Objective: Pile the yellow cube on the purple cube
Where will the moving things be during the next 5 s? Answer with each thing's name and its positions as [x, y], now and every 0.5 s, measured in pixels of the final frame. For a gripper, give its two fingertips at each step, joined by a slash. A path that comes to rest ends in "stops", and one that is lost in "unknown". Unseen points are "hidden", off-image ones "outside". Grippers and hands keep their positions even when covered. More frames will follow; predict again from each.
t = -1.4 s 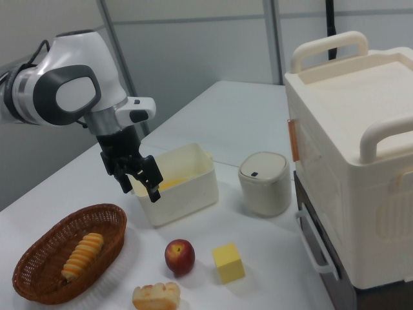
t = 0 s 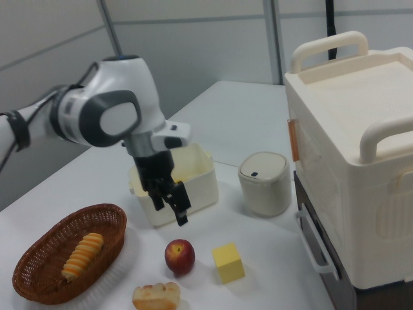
gripper: [184, 224]/[163, 210] [223, 254]/[211, 232] [231, 272]/[223, 248] [231, 271]/[227, 260] [248, 265]/[240, 256] [278, 286]/[259, 272] [250, 272]/[231, 251] [239, 271]/[223, 251] [243, 271]/[232, 259] [276, 279]/[258, 267] outside

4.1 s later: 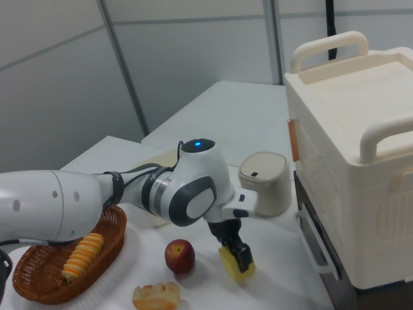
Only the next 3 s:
gripper: [245, 270]/[233, 258] [280, 283]/[262, 271] outside outside outside outside [308, 306]/[271, 280]

